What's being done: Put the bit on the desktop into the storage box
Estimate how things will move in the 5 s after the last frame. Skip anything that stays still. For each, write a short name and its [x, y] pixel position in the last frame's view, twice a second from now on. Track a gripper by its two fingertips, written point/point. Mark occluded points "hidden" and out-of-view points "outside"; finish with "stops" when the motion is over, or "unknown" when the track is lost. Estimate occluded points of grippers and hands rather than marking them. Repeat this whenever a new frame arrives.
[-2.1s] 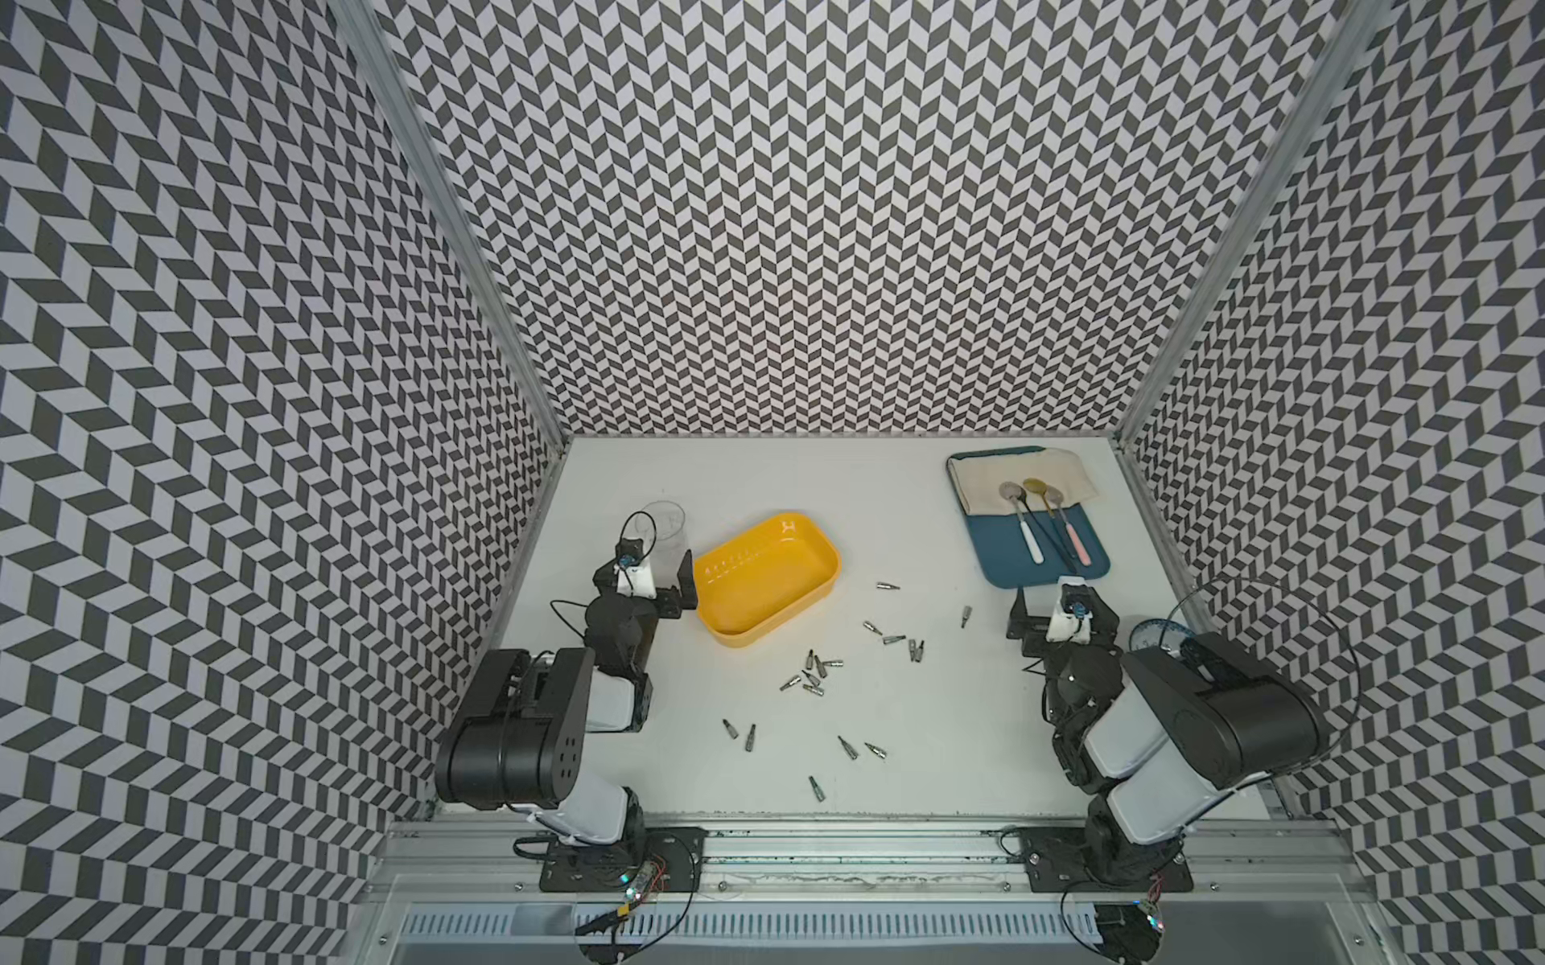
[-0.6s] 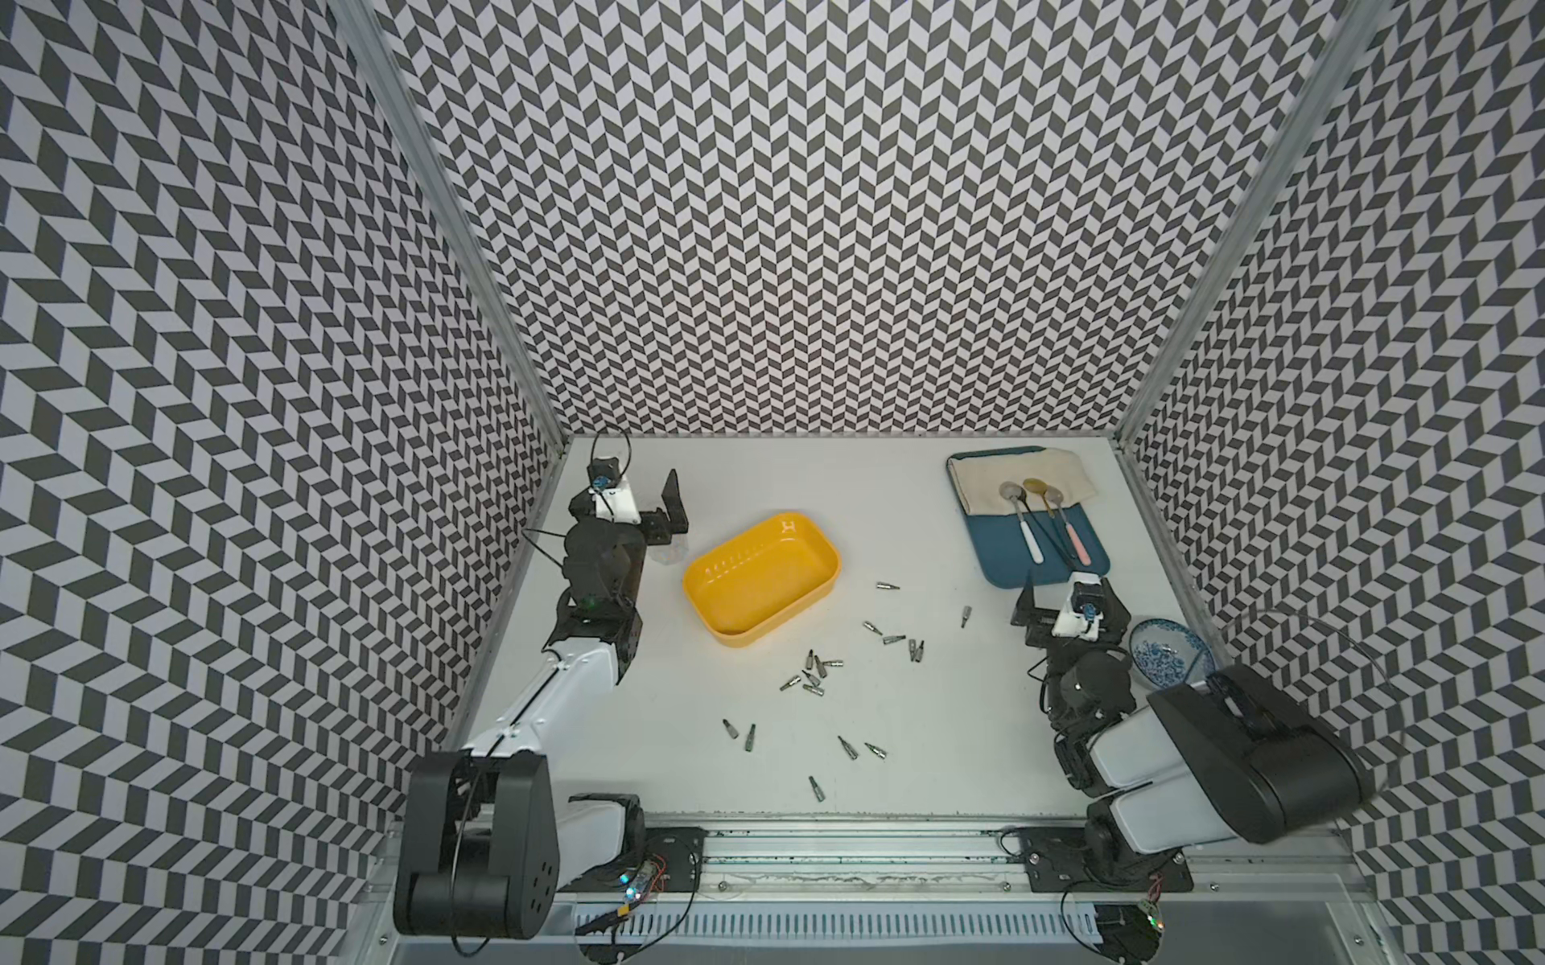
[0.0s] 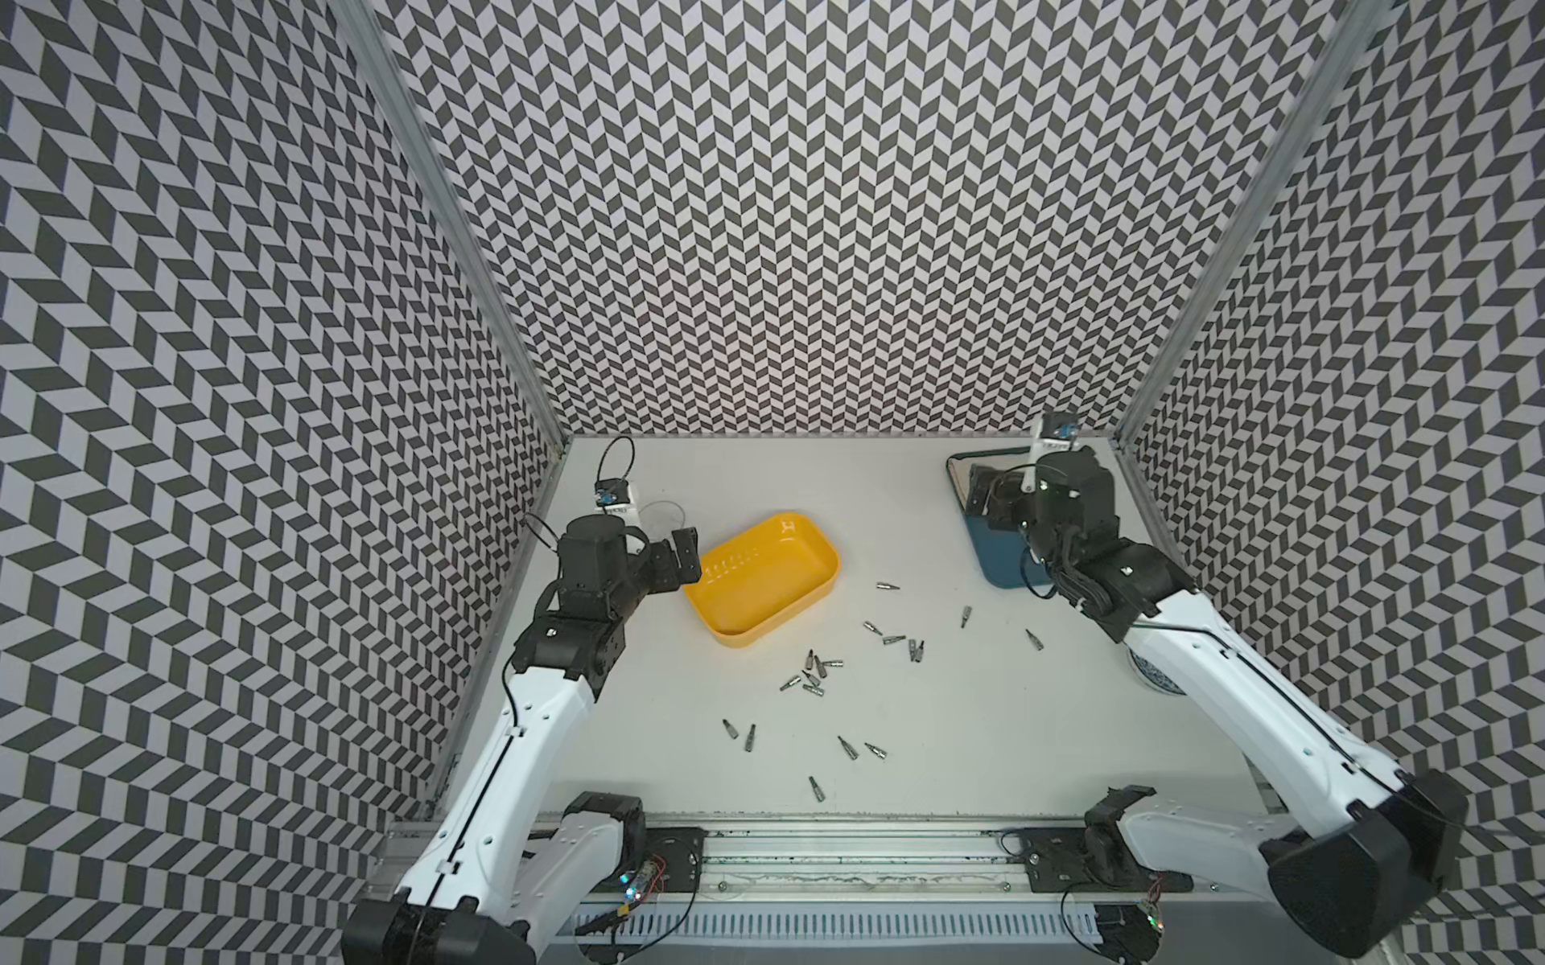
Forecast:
robot's left gripper: [634, 542]/[696, 533] [679, 581]/[740, 574] [703, 599]/[763, 594] [716, 606]/[776, 602] [717, 607]/[777, 602] [720, 608]/[780, 605] [732, 615]/[791, 615] [728, 652]/[785, 645] [709, 693]/[766, 675] [693, 720]/[747, 699] [698, 728]/[748, 708]
robot's right gripper: [974, 470]/[1043, 477] [975, 598]/[1025, 609] [964, 611]/[995, 617] [957, 603]/[981, 608] [956, 601]/[976, 603] [960, 608]/[977, 610] [964, 612]/[972, 613] [935, 597]/[941, 597] [829, 529]/[835, 528] [788, 560]/[793, 558] [792, 561]/[796, 559]

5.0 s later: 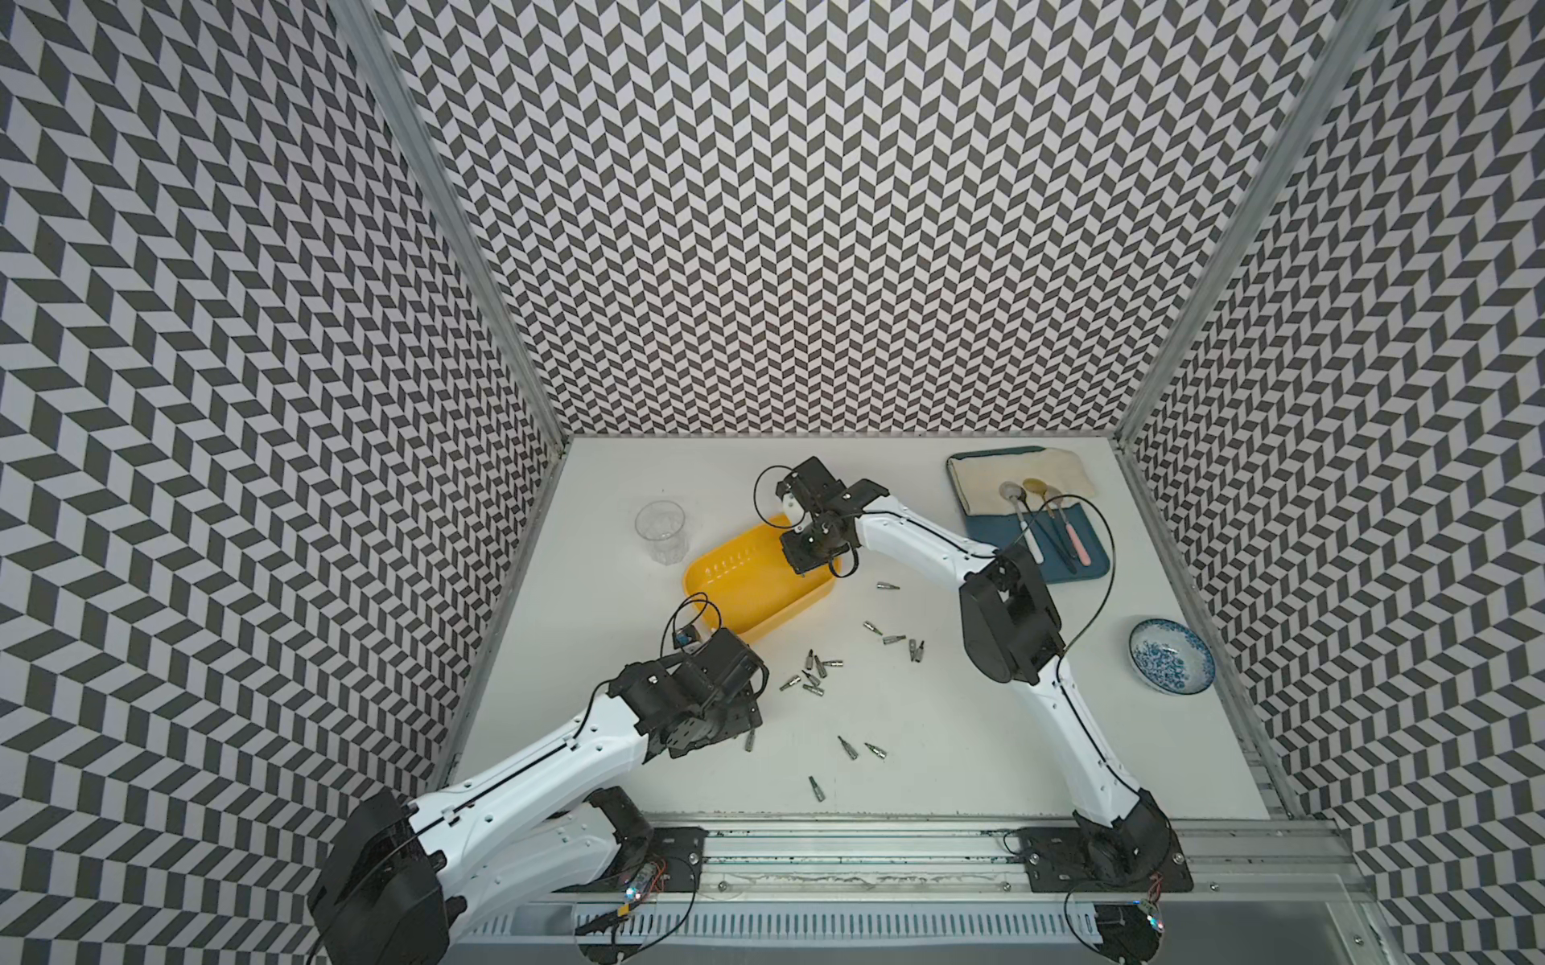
robot's left gripper: [698, 728]/[748, 709] [702, 731]/[744, 715] [703, 736]/[742, 723] [713, 735]/[741, 726] [722, 735]/[735, 732] [733, 729]/[736, 728] [746, 713]/[749, 712] [755, 603]/[759, 602] [767, 561]/[771, 560] stops
robot's right gripper: [792, 560]/[797, 559] [783, 554]/[796, 548] [785, 548]/[801, 541] [795, 534]/[811, 527] [829, 512]/[846, 507] [903, 519]/[924, 515] [968, 566]/[1007, 568] [981, 595]/[1021, 601] [999, 605]/[1040, 614] [1010, 624]/[1053, 635] [1010, 639]/[1049, 649]

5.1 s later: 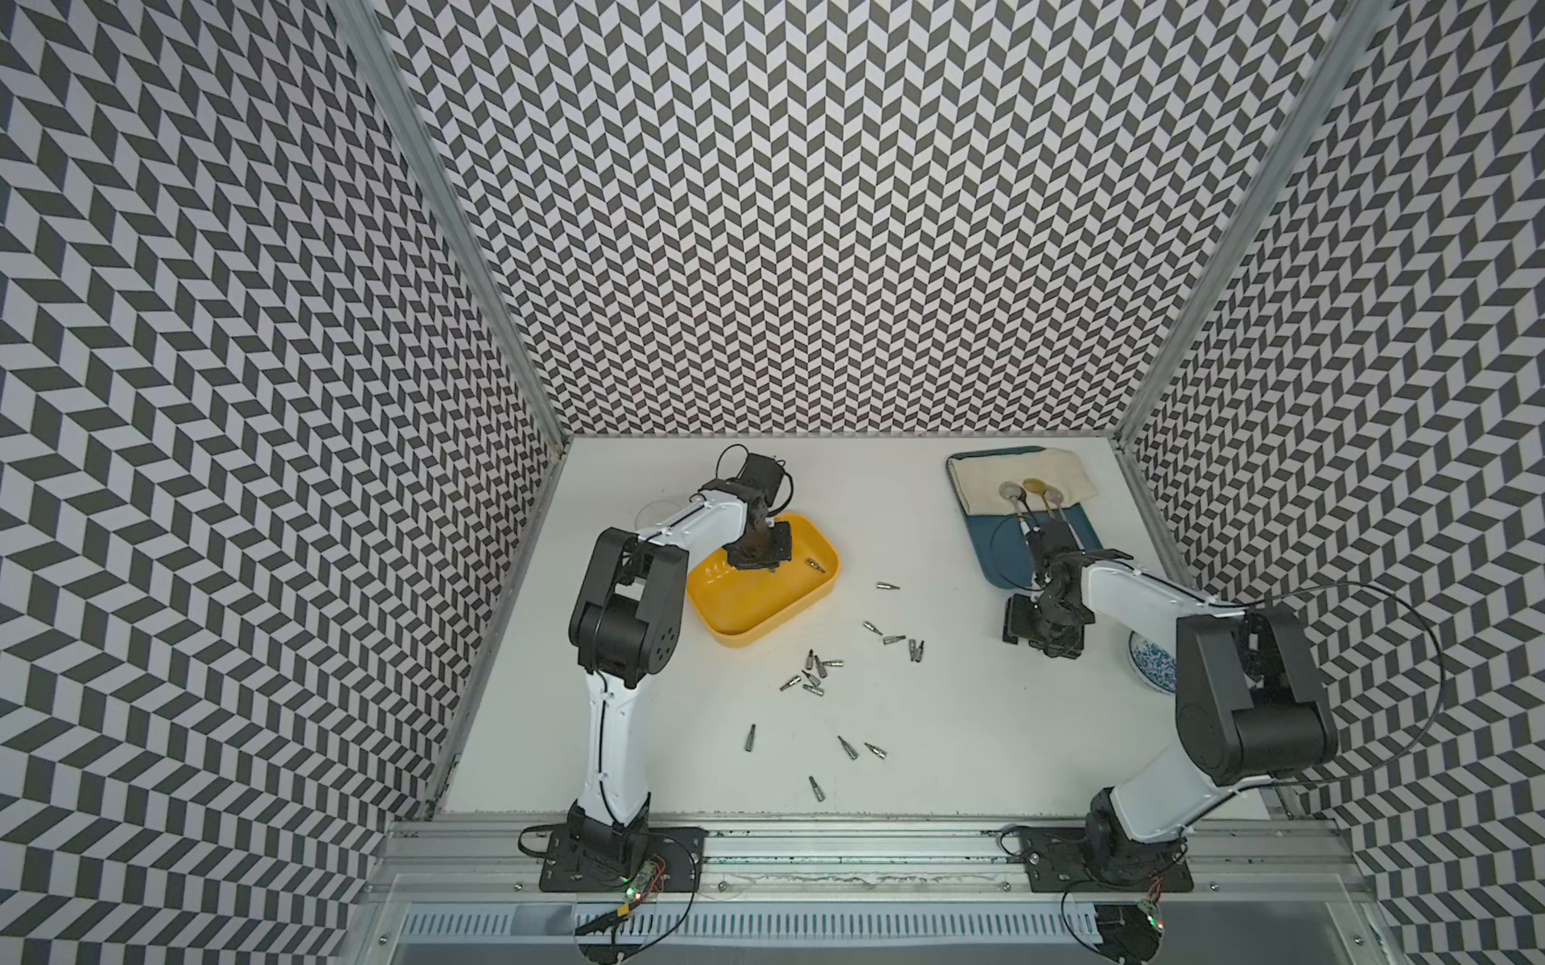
robot's left gripper: [774, 563]/[778, 562] [774, 563]/[779, 562] [771, 562]/[781, 561] [772, 512]/[785, 511] [769, 538]/[784, 537] [753, 610]/[768, 608] [726, 662]/[743, 659] [717, 698]/[733, 694] [726, 716]/[743, 712] [740, 733]/[757, 730] [741, 743]/[759, 740]
robot's right gripper: [1010, 640]/[1049, 650] [1013, 642]/[1044, 650] [1017, 642]/[1040, 648] [1017, 643]/[1033, 647] [1012, 641]/[1018, 642] [978, 632]/[984, 633] [830, 544]/[836, 543] [789, 569]/[795, 568] stops

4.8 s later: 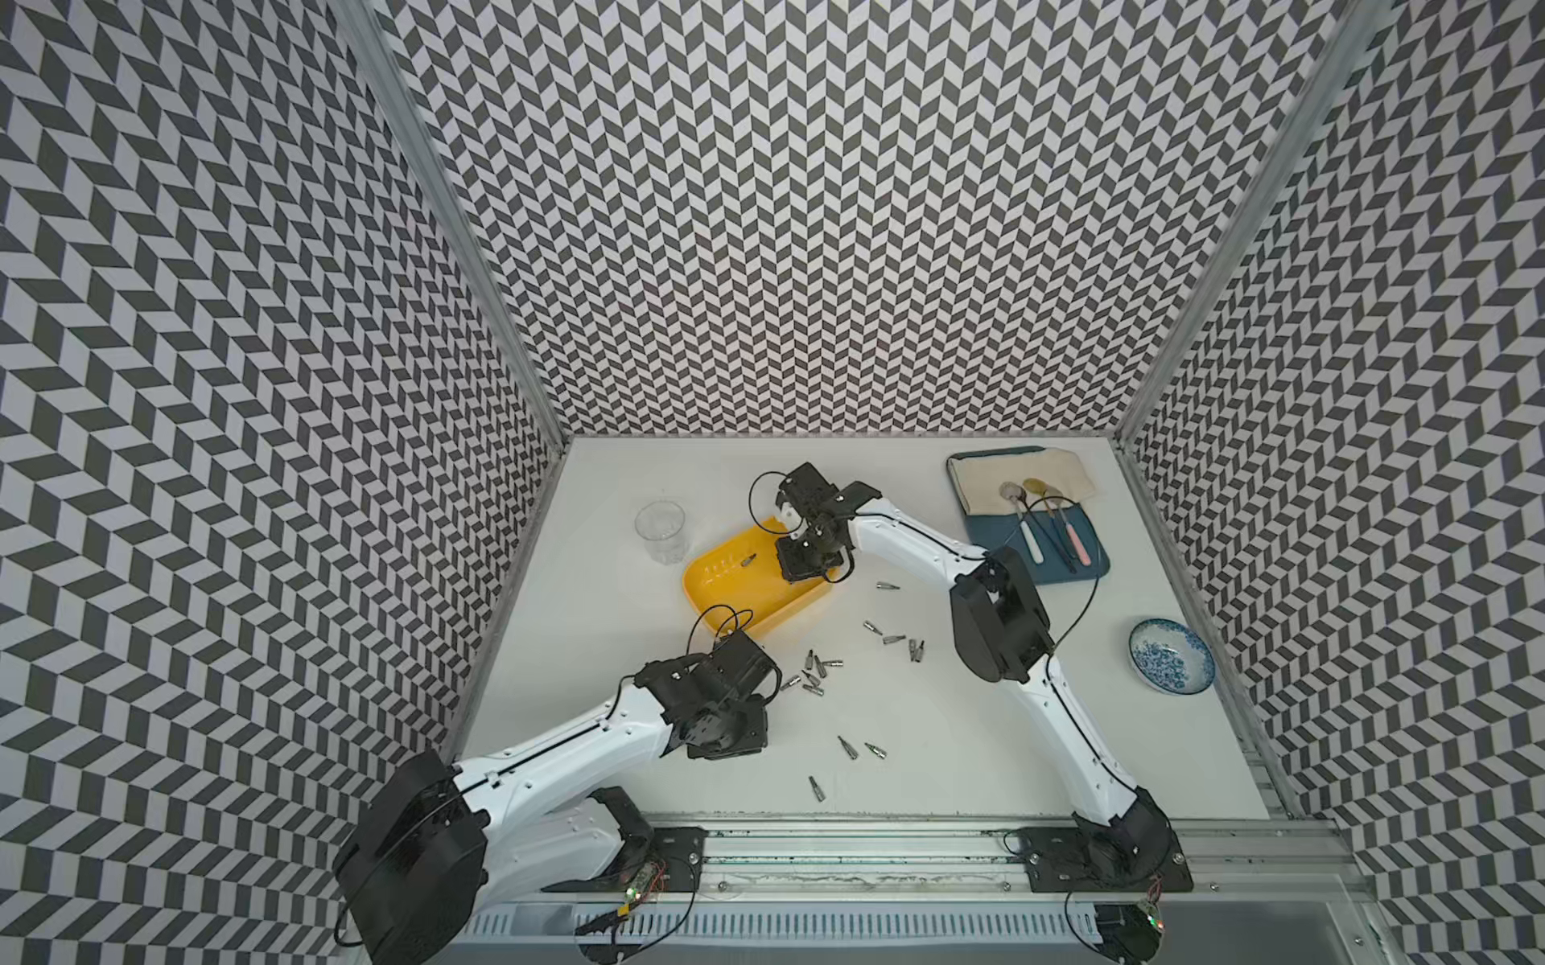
robot's left gripper: [741, 741]/[759, 738] [740, 747]/[757, 745] [742, 747]/[759, 746] [750, 744]/[756, 744] [762, 724]/[768, 724] [778, 612]/[784, 612] [772, 565]/[777, 565] [779, 563]/[784, 563] [778, 565]/[785, 565] [775, 564]/[788, 564] [766, 506]/[781, 505]
robot's right gripper: [785, 575]/[790, 574] [781, 575]/[793, 572] [780, 574]/[793, 571] [783, 562]/[796, 559] [829, 569]/[851, 562] [905, 613]/[930, 610] [910, 627]/[935, 624] [913, 637]/[938, 634] [914, 647]/[939, 644] [904, 629]/[929, 625] [882, 598]/[906, 592]

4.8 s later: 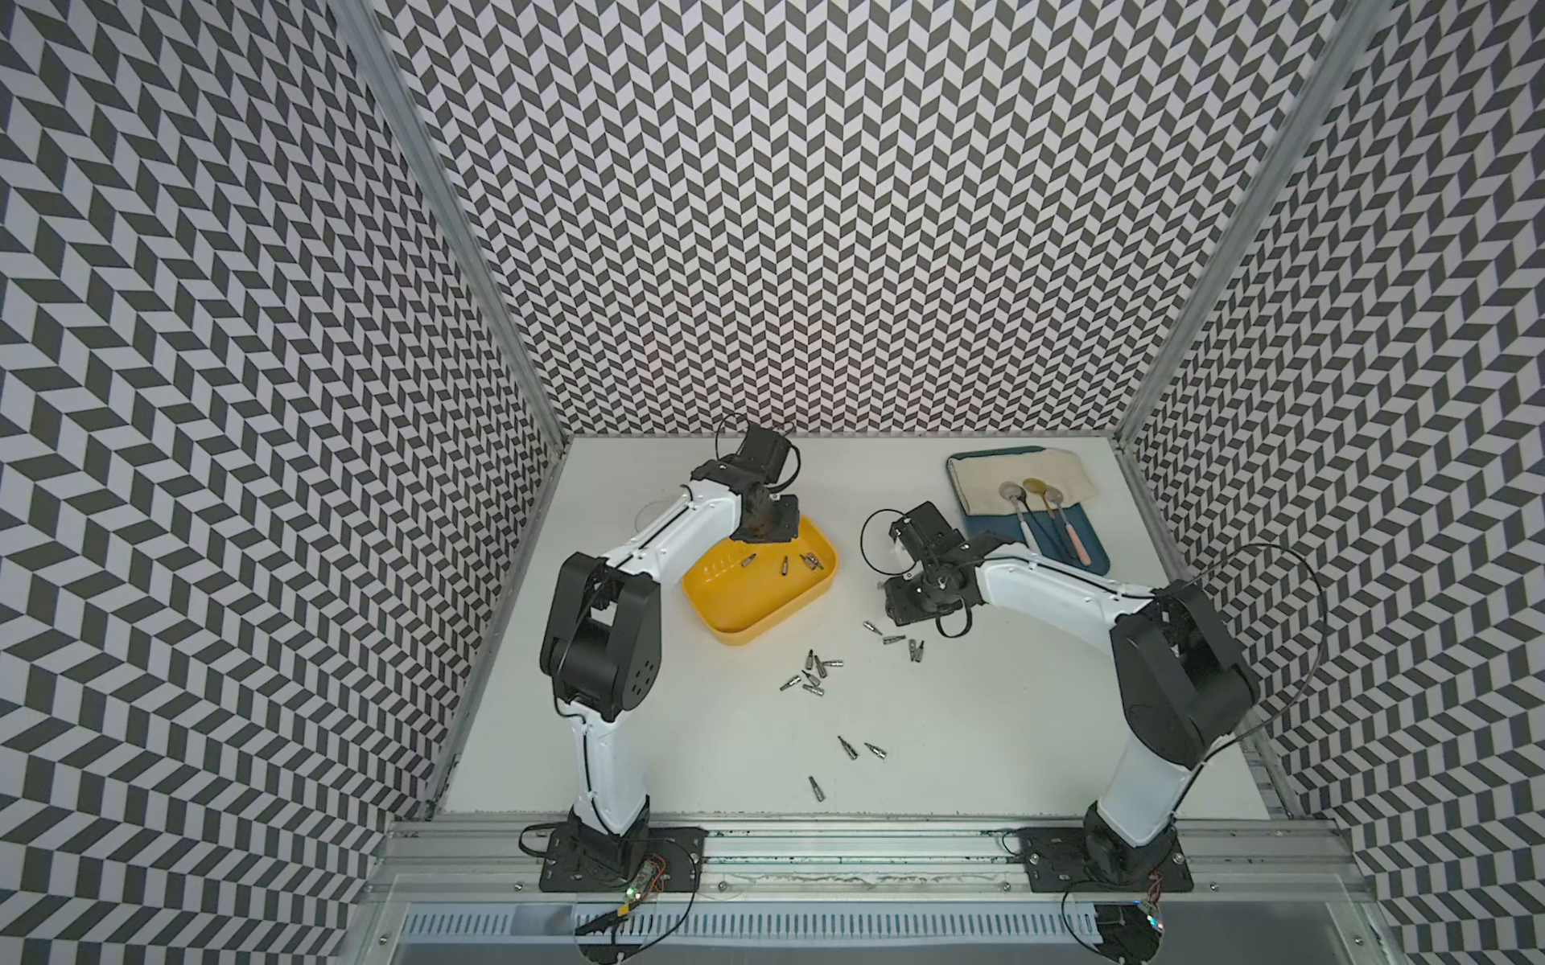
robot's left gripper: [773, 530]/[787, 529] [749, 537]/[768, 535] [749, 572]/[768, 569] [749, 584]/[768, 582] [747, 605]/[767, 603] [762, 644]/[781, 642] [797, 698]/[819, 699] [812, 747]/[843, 752] [800, 791]/[835, 796] stops
robot's right gripper: [889, 611]/[914, 605] [886, 593]/[912, 585] [886, 590]/[910, 581] [881, 589]/[906, 579] [879, 583]/[896, 577] stops

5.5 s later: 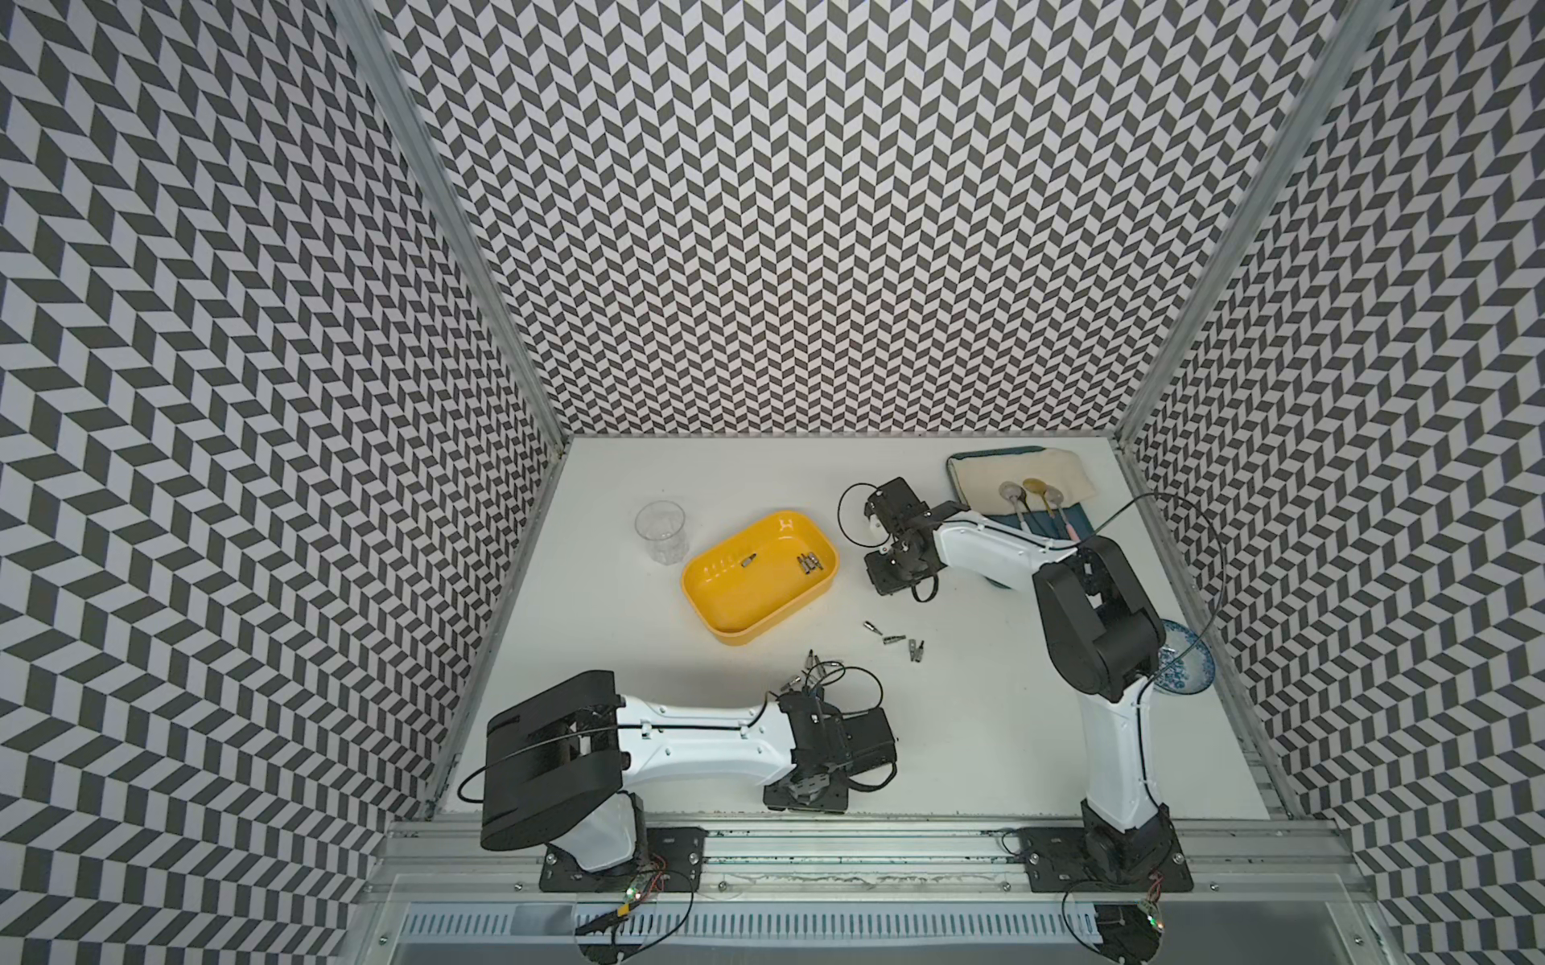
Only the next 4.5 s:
robot's left gripper: [792, 795]/[827, 798] [801, 796]/[823, 798] [810, 798]/[816, 798] [810, 792]/[815, 792] [794, 710]/[799, 709] [740, 628]/[746, 627] [722, 615]/[727, 614] [720, 593]/[724, 590] [725, 575]/[729, 572] [728, 578]/[733, 575]
robot's right gripper: [884, 581]/[890, 579] [884, 581]/[890, 579] [885, 581]/[890, 579] [881, 572]/[887, 570] [829, 530]/[834, 528] [798, 542]/[803, 540] [783, 552]/[788, 550] [778, 563]/[783, 561] stops

